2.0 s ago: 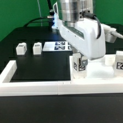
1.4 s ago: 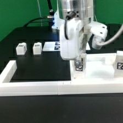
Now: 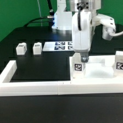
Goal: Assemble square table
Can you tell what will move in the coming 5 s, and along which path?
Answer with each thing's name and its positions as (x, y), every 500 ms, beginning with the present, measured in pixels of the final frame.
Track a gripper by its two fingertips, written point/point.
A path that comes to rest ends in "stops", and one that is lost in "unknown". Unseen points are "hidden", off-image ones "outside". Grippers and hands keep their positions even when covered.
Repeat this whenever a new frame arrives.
white square tabletop: (97, 72) (97, 72) (97, 72) (97, 72) (97, 72) (97, 72) (97, 72) (96, 72) (96, 72) (93, 71) (90, 69)
white table leg with tags: (79, 66) (79, 66) (79, 66) (79, 66) (79, 66) (79, 66) (79, 66) (78, 66) (77, 66) (77, 65) (78, 64)
white table leg with tags: (120, 65) (120, 65) (120, 65) (120, 65) (120, 65) (120, 65) (120, 65) (119, 65) (118, 65) (116, 62) (113, 59)
gripper: (88, 51)/(86, 60) (87, 51)/(87, 60) (86, 49)/(95, 57) (78, 53)/(97, 58) (72, 56)/(95, 58) (62, 61)/(83, 61) (60, 70)/(79, 71) (68, 71)/(70, 71) (68, 71)/(70, 71) (68, 70)/(70, 71) (62, 70)/(64, 70)

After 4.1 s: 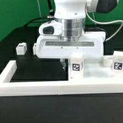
white square tabletop: (96, 72) (93, 71) (89, 69) (83, 65) (75, 63) (75, 63) (77, 65) (67, 65) (65, 66) (70, 69) (75, 72)
white table leg with tags: (77, 66) (78, 65) (78, 64) (84, 60) (87, 56) (93, 54) hidden hidden hidden hidden (89, 52)
white table leg with tags: (118, 65) (116, 62) (113, 58) (109, 53) (98, 48) (91, 46) hidden hidden hidden hidden (56, 52)
gripper: (68, 71)/(70, 71) (67, 70)/(69, 70) (62, 70)/(63, 70) (63, 70)/(65, 70) (66, 70)/(67, 70) (67, 71)/(67, 71) (79, 74)/(78, 73) (84, 72)/(82, 71) (83, 72)/(81, 71) (81, 72)/(79, 72) (101, 72)/(98, 72)

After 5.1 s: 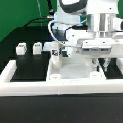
white square tabletop: (76, 73) (82, 73) (88, 72) (92, 71) (93, 72) (93, 72) (92, 72) stops
white table leg with tags: (89, 52) (95, 52) (100, 51) (104, 51) (105, 51) (105, 51) stops
white table leg with tags: (56, 52) (61, 52) (66, 51) (71, 50) (72, 51) (71, 52) stops
gripper: (102, 72)/(99, 72) (102, 73)/(100, 73) (114, 71)/(112, 71) (119, 72)/(117, 72) (118, 72)/(116, 72) (118, 74)/(99, 72) (118, 74)/(97, 72) (113, 54)/(90, 51) (78, 44)/(55, 40) (70, 48)/(49, 44) (57, 48)/(43, 43)

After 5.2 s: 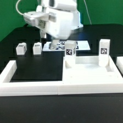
white table leg with tags: (37, 48) (37, 48) (37, 48) (37, 48) (37, 48) (37, 48) (37, 48) (38, 48) (38, 48) (38, 48) (40, 48)
gripper: (51, 49)/(43, 44) (49, 49)/(47, 44) (34, 49)/(42, 45) (32, 49)/(45, 46) (25, 48)/(42, 45) (27, 49)/(44, 46) (32, 46)/(48, 43) (29, 46)/(45, 43) (31, 47)/(47, 44) (34, 48)/(49, 46) (35, 49)/(47, 47)

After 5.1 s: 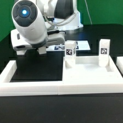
white table leg with tags: (42, 48) (42, 48) (40, 38) (41, 34) (48, 26) (58, 26) (53, 29) (71, 34) (88, 40) (103, 47) (109, 54)
gripper: (37, 49)/(46, 47) (38, 48)/(45, 47) (36, 37)/(43, 35) (35, 33)/(42, 31) (40, 23)/(49, 22) (52, 26)/(63, 24) (46, 27)/(56, 28) (85, 37)/(97, 35) (83, 38)/(94, 36) (97, 46)/(109, 44) (108, 55)/(119, 53)

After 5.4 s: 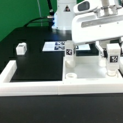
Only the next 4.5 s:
white square tabletop: (91, 72) (96, 72) (99, 72) stops
white table leg with tags: (104, 51) (108, 50) (111, 50) stops
white table leg with tags: (70, 52) (74, 52) (77, 52) stops
white table leg with tags: (113, 59) (118, 62) (122, 63) stops
gripper: (107, 57)/(118, 55) (113, 61)/outside (115, 61)/outside (109, 62)/outside (109, 62)/outside (110, 55)/outside (109, 55)/outside (109, 60)/outside (117, 60)/outside (116, 60)/outside

